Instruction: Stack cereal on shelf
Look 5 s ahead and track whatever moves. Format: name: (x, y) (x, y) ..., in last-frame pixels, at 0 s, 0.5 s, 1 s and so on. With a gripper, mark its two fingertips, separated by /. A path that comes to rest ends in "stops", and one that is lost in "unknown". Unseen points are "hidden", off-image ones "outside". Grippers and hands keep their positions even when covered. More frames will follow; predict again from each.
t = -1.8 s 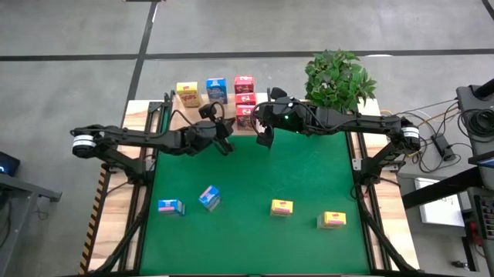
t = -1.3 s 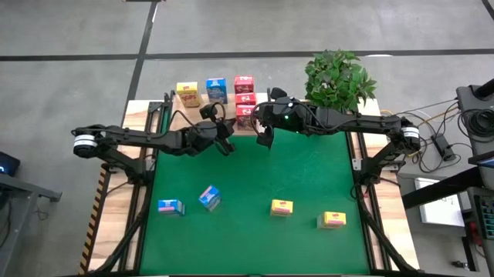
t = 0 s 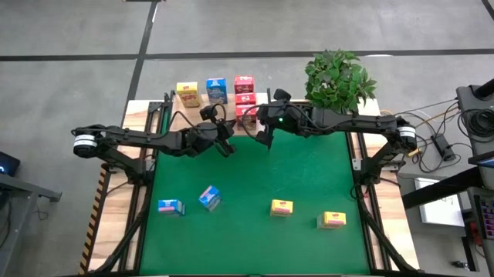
robot's left gripper: (236, 120)/(236, 120) (235, 119)/(235, 119) (235, 119)/(235, 119) (235, 119)/(235, 119) (236, 120)/(236, 120) (235, 120)/(235, 120) (234, 120)/(234, 120) (233, 129)/(233, 129) (229, 150)/(229, 150) (224, 170)/(224, 170) (211, 193)/(212, 193)
robot's right gripper: (257, 114)/(257, 114) (257, 114)/(257, 114) (257, 115)/(257, 114) (257, 114)/(257, 114) (257, 114)/(257, 114) (257, 114)/(257, 114) (258, 113)/(258, 113) (260, 121)/(260, 121) (261, 146)/(261, 146) (262, 154)/(262, 154) (258, 149)/(258, 148)

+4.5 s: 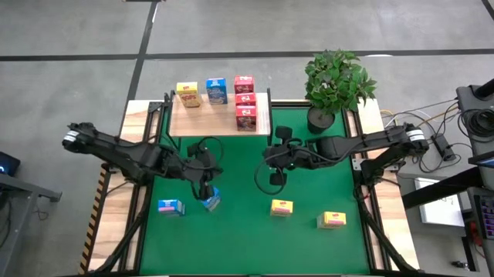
blue cereal box: (209, 198) (209, 198) (209, 198) (209, 198) (209, 198) (209, 198) (211, 198) (217, 185) (223, 153) (221, 120) (218, 110)
robot's left gripper: (224, 170)/(224, 170) (211, 193)/(212, 193) (208, 188)/(215, 197) (204, 186)/(213, 197) (207, 188)/(215, 199) (210, 191)/(216, 200) (210, 194)/(214, 202) (211, 187)/(211, 198) (218, 150)/(217, 161) (213, 117)/(213, 128) (211, 104)/(211, 114)

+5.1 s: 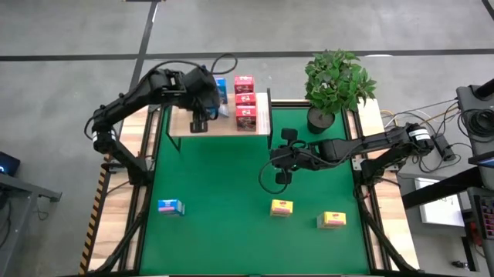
robot's left gripper: (211, 103)/(211, 112) (214, 102)/(214, 112) (216, 103)/(216, 112) (216, 102)/(216, 112) (216, 100)/(217, 112) (218, 97)/(220, 109) (220, 123)/(220, 125) (220, 123)/(220, 123) (220, 120)/(220, 121) (224, 121)/(224, 122) (219, 97)/(220, 107)

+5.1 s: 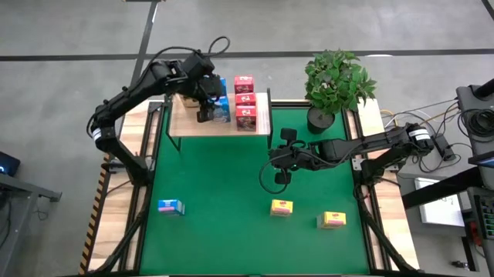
robot's left gripper: (218, 95)/(219, 106) (219, 95)/(220, 109) (218, 96)/(220, 108) (218, 98)/(219, 107) (216, 96)/(217, 105) (217, 95)/(217, 105) (217, 95)/(218, 105) (218, 95)/(218, 108) (221, 105)/(221, 118) (228, 136)/(225, 149) (230, 158)/(228, 172)
robot's right gripper: (268, 153)/(268, 153) (268, 153)/(268, 153) (268, 153)/(268, 153) (268, 153)/(268, 153) (268, 153)/(268, 153) (268, 153)/(268, 153) (268, 153)/(268, 153) (268, 153)/(268, 153) (268, 153)/(268, 153) (268, 155)/(268, 155) (268, 171)/(268, 171)

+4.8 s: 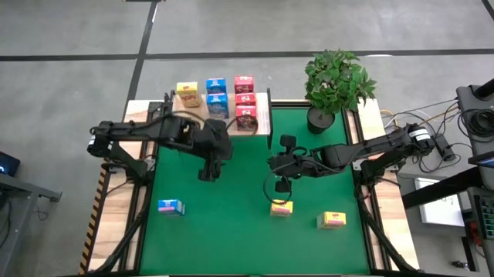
yellow cereal box: (282, 208) (282, 208) (282, 208) (282, 208) (282, 208) (281, 208) (273, 200) (270, 195) stops
robot's left gripper: (228, 148)/(225, 162) (239, 175)/(236, 189) (244, 180)/(241, 193) (245, 180)/(242, 193) (245, 180)/(243, 193) (248, 179)/(246, 193) (256, 187)/(253, 201) (269, 186)/(267, 199) stops
robot's right gripper: (266, 161)/(266, 161) (271, 192)/(271, 192) (277, 215)/(277, 211) (286, 213)/(286, 197) (287, 216)/(288, 200) (287, 213)/(288, 203) (278, 206)/(279, 197) (275, 200)/(276, 190) stops

